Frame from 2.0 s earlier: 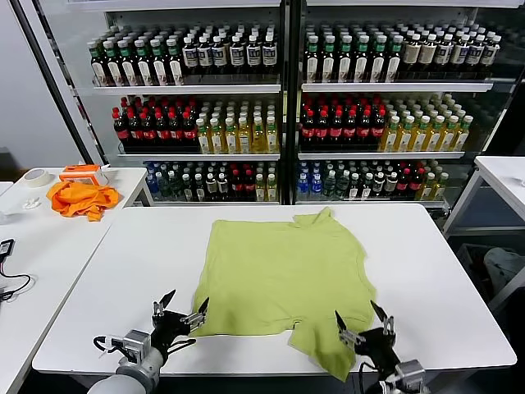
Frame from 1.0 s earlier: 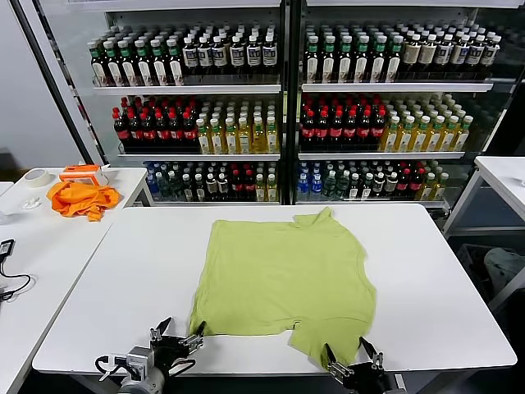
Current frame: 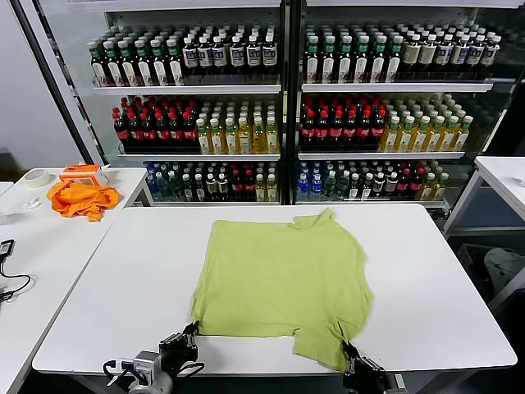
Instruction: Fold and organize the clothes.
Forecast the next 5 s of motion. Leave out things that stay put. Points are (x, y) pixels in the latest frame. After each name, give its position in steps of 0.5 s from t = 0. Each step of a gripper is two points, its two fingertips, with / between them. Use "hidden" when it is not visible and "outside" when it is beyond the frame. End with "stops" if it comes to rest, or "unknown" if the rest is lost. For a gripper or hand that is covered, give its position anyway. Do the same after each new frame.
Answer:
lime green T-shirt: (285, 282) (285, 293) (285, 298) (286, 285) (286, 276) (285, 274) (285, 272) (285, 272) (285, 272) (285, 272) (282, 286)
robot's left gripper: (194, 323)/(196, 324) (188, 327)/(190, 327) (186, 337)/(188, 337) (195, 304)/(197, 305) (199, 286)/(200, 286) (203, 281)/(204, 281) (197, 272)/(205, 273) (181, 273)/(206, 276) (184, 289)/(210, 292) (196, 296)/(205, 297) (192, 311)/(193, 311)
robot's right gripper: (349, 342)/(347, 342) (358, 351)/(355, 351) (359, 335)/(356, 336) (352, 307)/(350, 308) (349, 293)/(347, 293) (344, 290)/(342, 290) (356, 285)/(343, 286) (385, 301)/(353, 301) (378, 311)/(356, 311) (368, 313)/(364, 313) (365, 332)/(362, 332)

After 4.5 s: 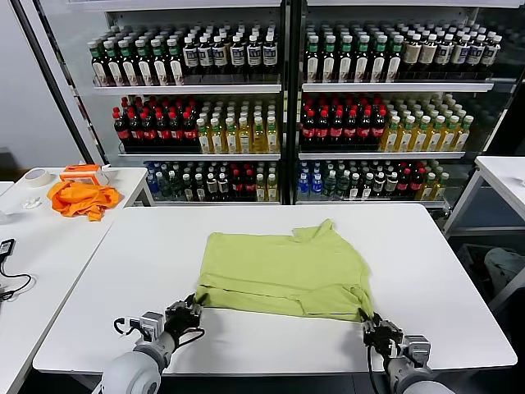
lime green T-shirt: (285, 272) (282, 286) (277, 300) (276, 302) (276, 302) (276, 302) (276, 302) (276, 302) (276, 302) (276, 303) (276, 309)
robot's left gripper: (196, 296)/(205, 297) (192, 311)/(193, 311) (181, 326)/(185, 328) (164, 301)/(187, 308) (171, 267)/(200, 274) (176, 250)/(203, 257) (182, 253)/(207, 259) (191, 257)/(203, 260) (200, 258)/(201, 258) (198, 257)/(199, 258) (198, 269)/(200, 269)
robot's right gripper: (368, 313)/(364, 313) (365, 332)/(362, 332) (373, 339)/(362, 340) (387, 296)/(354, 300) (358, 251)/(327, 252) (343, 240)/(316, 239) (334, 240)/(309, 240) (320, 241)/(310, 241) (321, 238)/(319, 238) (328, 248)/(326, 248) (336, 269)/(333, 269)

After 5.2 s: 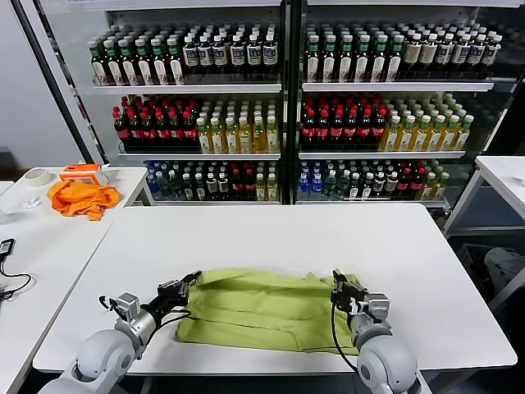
lime green T-shirt: (276, 311) (276, 315) (276, 317) (276, 317) (276, 317) (275, 317) (247, 315) (209, 310) (214, 307) (221, 305) (225, 305)
robot's left gripper: (197, 272)/(198, 273) (194, 280)/(195, 281) (192, 285)/(197, 287) (181, 285)/(203, 288) (177, 301)/(204, 302) (193, 302)/(201, 303) (173, 298)/(175, 298) (97, 281)/(100, 281) (162, 277)/(165, 277) (218, 276)/(220, 276) (249, 280)/(251, 280)
robot's right gripper: (339, 276)/(337, 276) (340, 282)/(337, 282) (346, 292)/(339, 292) (365, 296)/(336, 298) (371, 296)/(336, 300) (373, 296)/(337, 300) (371, 291)/(336, 295) (366, 285)/(331, 289) (370, 286)/(334, 290) stops

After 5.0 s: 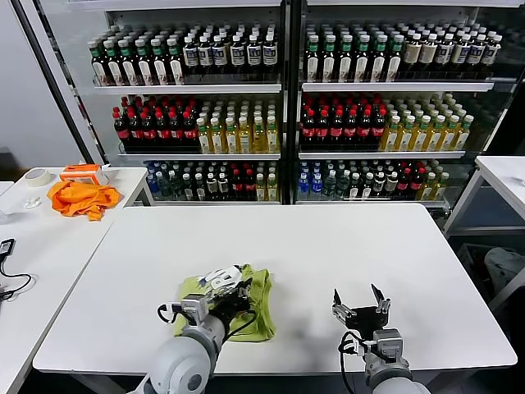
lime green T-shirt: (225, 305) (225, 307) (225, 307) (225, 307) (223, 307) (186, 299) (162, 289) (176, 284) (217, 288) (233, 302) (234, 303)
robot's left gripper: (247, 280)/(249, 280) (247, 273)/(263, 272) (179, 288)/(209, 286) (164, 302)/(194, 300) (180, 303)/(193, 303) (164, 286)/(166, 286) (87, 261)/(89, 262) (188, 266)/(190, 267) (235, 259)/(241, 260) (214, 239)/(239, 240) (186, 238)/(219, 242)
robot's right gripper: (373, 286)/(337, 290) (372, 284)/(337, 288) (370, 282)/(335, 287) (371, 281)/(336, 286) (371, 280)/(336, 285) (372, 278)/(337, 283) (371, 278)/(335, 283) (372, 281)/(337, 286) (376, 275)/(340, 280) (347, 278)/(313, 282) (297, 304)/(264, 308)

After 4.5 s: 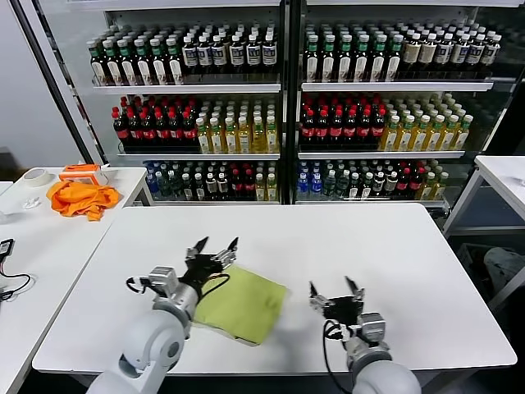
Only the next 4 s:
lime green T-shirt: (234, 303) (234, 303) (234, 303) (234, 302) (245, 299) stops
robot's left gripper: (210, 239)/(236, 239) (186, 238)/(219, 242) (187, 239)/(220, 244) (187, 242)/(219, 247) (187, 243)/(220, 248) (187, 245)/(220, 250) (177, 239)/(210, 245) (168, 238)/(201, 244) (157, 235)/(190, 242)
robot's right gripper: (342, 279)/(309, 284) (296, 304)/(264, 308) (279, 313)/(264, 313) (271, 315)/(269, 315) (298, 300)/(296, 300) (324, 279)/(322, 279) (355, 253)/(341, 256) (388, 240)/(354, 243) (394, 237)/(358, 241)

